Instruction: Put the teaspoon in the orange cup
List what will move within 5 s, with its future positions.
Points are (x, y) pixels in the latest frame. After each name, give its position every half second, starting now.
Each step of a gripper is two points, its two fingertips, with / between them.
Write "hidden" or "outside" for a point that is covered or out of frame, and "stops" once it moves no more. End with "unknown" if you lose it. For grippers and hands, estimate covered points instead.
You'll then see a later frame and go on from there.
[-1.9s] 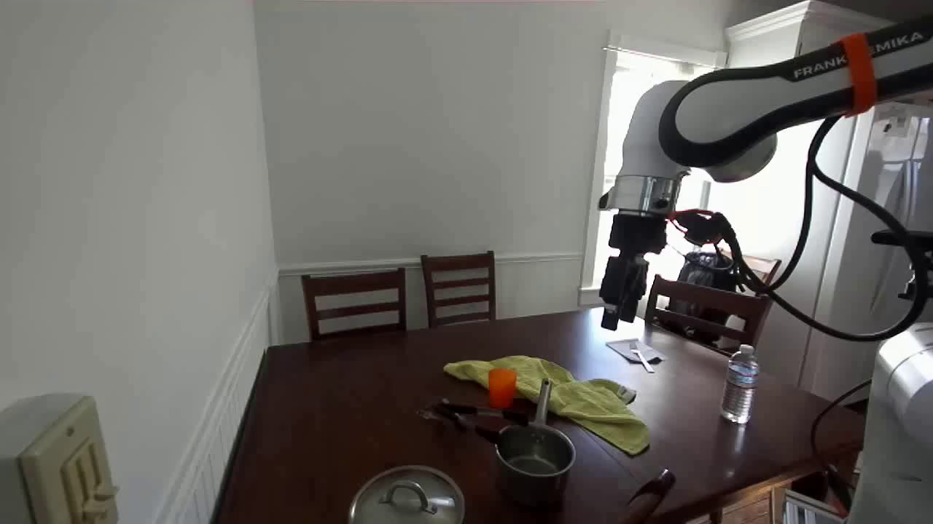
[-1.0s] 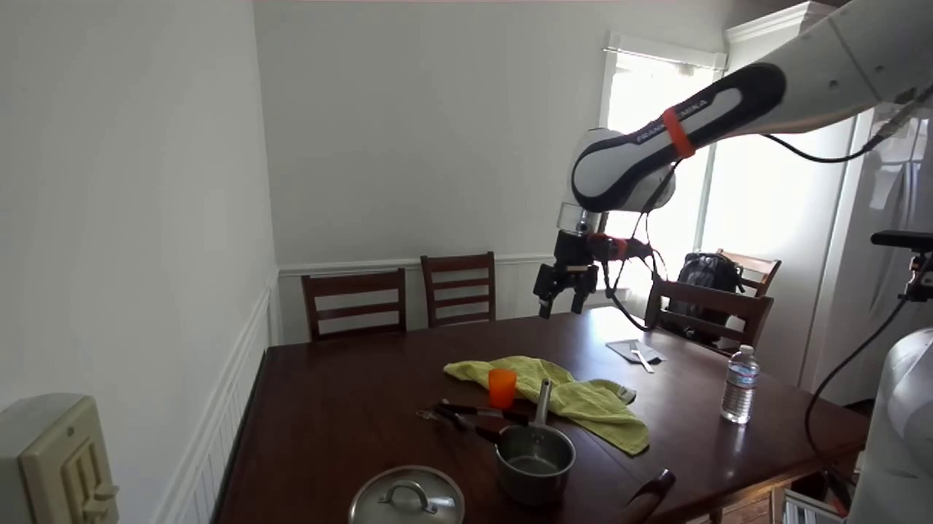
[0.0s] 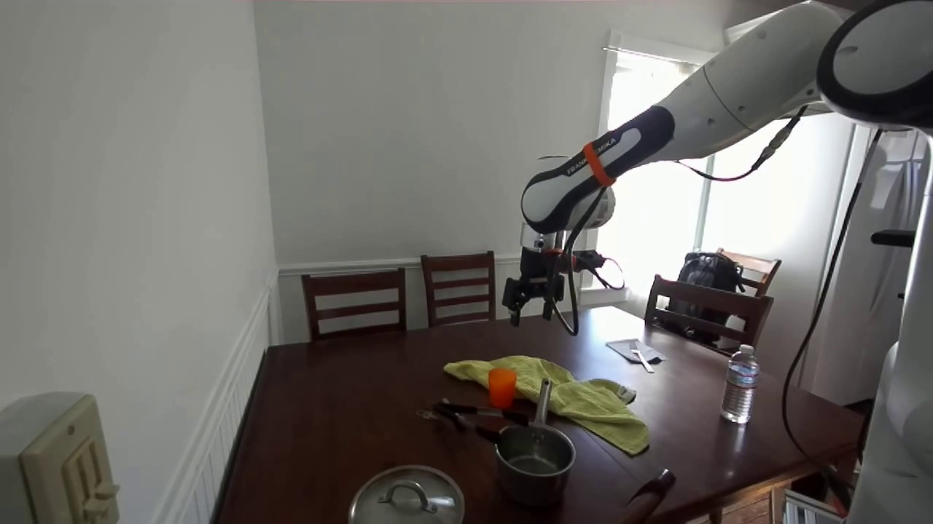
dark kitchen tongs: (480, 419) (480, 419) (480, 419) (480, 419) (480, 419) (480, 419) (469, 423) (441, 432) (432, 435) stops
gripper: (546, 319)/(516, 325) (527, 327)/(497, 332) (496, 344)/(468, 351) (485, 342)/(456, 347) (466, 360)/(442, 364) (447, 382)/(438, 384) (450, 398)/(440, 400) (452, 390)/(442, 391) (449, 388)/(439, 389) (454, 402)/(444, 404) (468, 401)/(457, 404)

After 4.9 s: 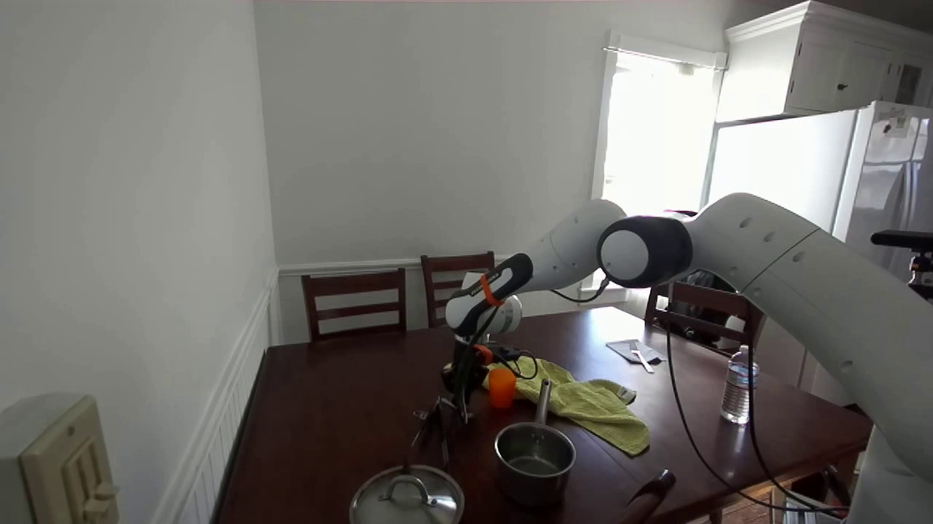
metal teaspoon: (459, 409) (462, 410) (463, 411) (464, 412) (464, 413) (466, 420) (461, 427) (461, 428) (477, 395) (477, 336) (506, 336)
gripper: (466, 402)/(456, 404) (460, 398)/(450, 400) (456, 401)/(446, 403) (460, 402)/(450, 405) (460, 404)/(450, 407) (464, 405)/(453, 409) (454, 404)/(448, 407) (450, 406)/(448, 407) (463, 370)/(460, 371) (469, 325)/(466, 326) (502, 318)/(499, 318)

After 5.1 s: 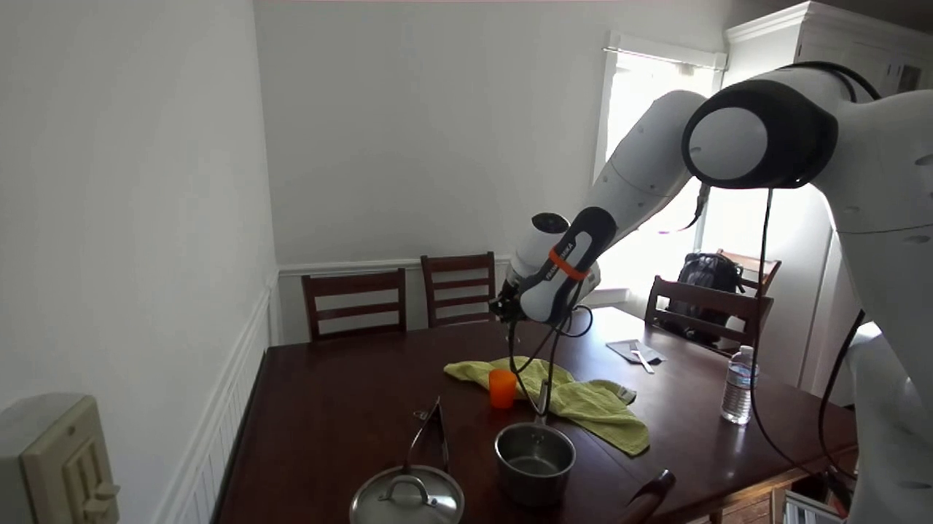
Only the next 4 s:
gripper: (506, 319)/(503, 319) (512, 328)/(509, 328) (506, 326)/(502, 326) (502, 331)/(499, 331) (506, 343)/(503, 344) (505, 346)/(502, 346) (497, 343)/(494, 344) (498, 355)/(494, 356) (507, 347)/(487, 353)

